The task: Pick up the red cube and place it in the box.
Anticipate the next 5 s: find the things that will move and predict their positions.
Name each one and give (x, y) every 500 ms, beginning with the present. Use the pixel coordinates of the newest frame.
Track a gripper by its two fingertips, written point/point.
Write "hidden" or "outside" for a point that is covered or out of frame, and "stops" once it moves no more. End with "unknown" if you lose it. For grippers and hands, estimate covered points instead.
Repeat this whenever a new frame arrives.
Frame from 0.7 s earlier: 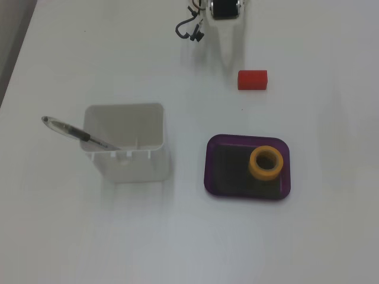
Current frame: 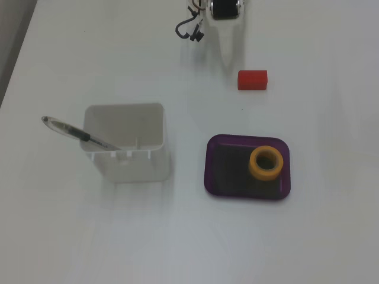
red cube: (252, 80) (252, 80) (252, 80) (251, 82) (250, 84) (247, 91) (240, 117) (233, 143) (229, 158) stops
gripper: (225, 63)/(225, 63) (229, 52)/(229, 52) (258, 71)/(259, 81) (257, 72)/(258, 96) (255, 78)/(256, 96) (255, 93)/(255, 96) (240, 133)/(240, 136) (234, 157)/(234, 161) (234, 158)/(233, 167) (239, 124)/(240, 142) (238, 31)/(240, 39)

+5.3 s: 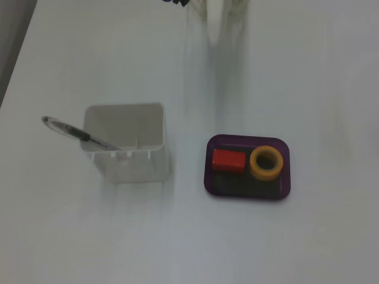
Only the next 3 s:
gripper: (219, 42)/(217, 45) (213, 64)/(211, 65) (214, 62)/(212, 68) (214, 61)/(214, 61) stops

